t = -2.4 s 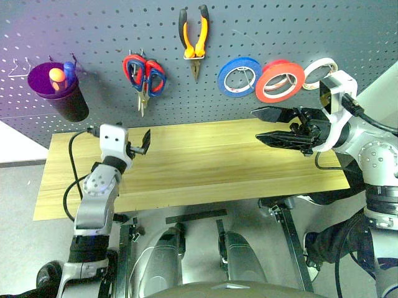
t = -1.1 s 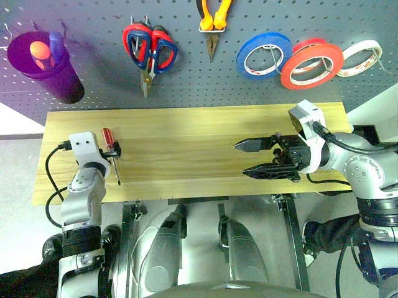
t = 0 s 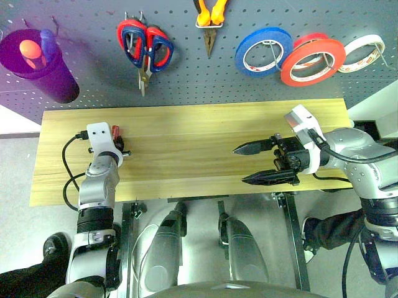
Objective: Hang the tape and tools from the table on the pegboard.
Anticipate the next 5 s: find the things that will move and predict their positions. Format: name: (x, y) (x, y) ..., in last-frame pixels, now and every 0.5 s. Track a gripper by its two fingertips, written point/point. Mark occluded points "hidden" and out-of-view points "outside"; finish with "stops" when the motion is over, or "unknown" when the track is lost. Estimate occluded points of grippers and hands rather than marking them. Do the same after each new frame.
red-handled screwdriver: (116, 151) (120, 151) (126, 151) (135, 138) (136, 124) (128, 117) (125, 103) (116, 73) (102, 38) hidden hidden
left gripper: (109, 137)/(119, 136) (116, 137)/(123, 136) (122, 136)/(130, 136) (131, 123)/(140, 122) (132, 109)/(142, 108) (124, 100)/(137, 101) (120, 85)/(136, 88) (111, 51)/(129, 54) (97, 9)/(118, 9) (85, 0)/(108, 0) (72, 0)/(95, 0)
right gripper: (233, 151)/(241, 180) (232, 145)/(240, 173) (231, 137)/(238, 165) (233, 129)/(239, 155) (238, 121)/(243, 147) (242, 114)/(248, 141) (247, 110)/(254, 137) (250, 107)/(258, 134) (251, 105)/(258, 132) stops

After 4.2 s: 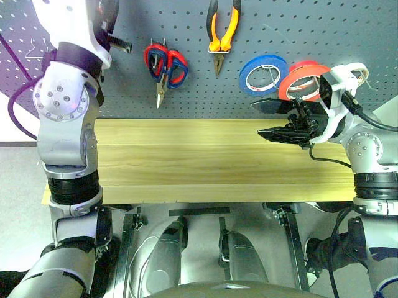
red-handled screwdriver: (96, 17) hidden hidden hidden (60, 28) (55, 34) (53, 45) (51, 55) (48, 65) (48, 72) (56, 77)
left gripper: (92, 0)/(115, 0) (80, 0)/(103, 0) (66, 0)/(89, 0) (58, 0)/(80, 0) (55, 0)/(78, 1) (46, 7)/(70, 9) (41, 24)/(65, 26) (37, 40)/(60, 44) (33, 54)/(55, 57) (26, 58)/(56, 63) (23, 55)/(66, 64)
right gripper: (250, 104)/(257, 132) (250, 105)/(256, 132) (249, 106)/(255, 132) (250, 104)/(258, 130) (259, 91)/(272, 119) (267, 79)/(282, 108) (266, 81)/(281, 110) (266, 84)/(279, 112) (262, 86)/(276, 114) (260, 88)/(274, 115) (259, 89)/(272, 116)

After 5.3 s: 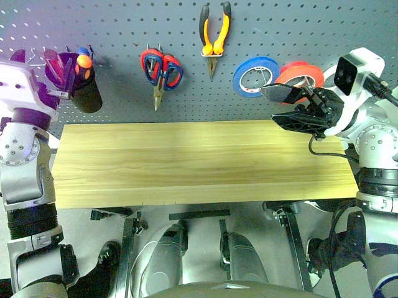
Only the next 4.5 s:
red-handled screwdriver: (62, 74) (68, 74) (74, 76) (73, 76) (75, 79) (83, 88) (92, 106) (95, 110) (95, 114) (91, 117)
left gripper: (23, 49)/(72, 58) (23, 20)/(74, 30) (35, 3)/(88, 6) (141, 32)/(172, 49) (163, 100)/(183, 120) (148, 127)/(163, 142) (144, 127)/(160, 142) (138, 124)/(158, 132) (131, 123)/(153, 127) (124, 126)/(149, 129)
right gripper: (259, 89)/(271, 117) (258, 90)/(270, 118) (258, 89)/(269, 116) (261, 91)/(271, 118) (268, 98)/(274, 126) (273, 120)/(277, 144) (273, 130)/(273, 151) (272, 125)/(265, 137) (273, 127)/(259, 132) (274, 133)/(259, 137)

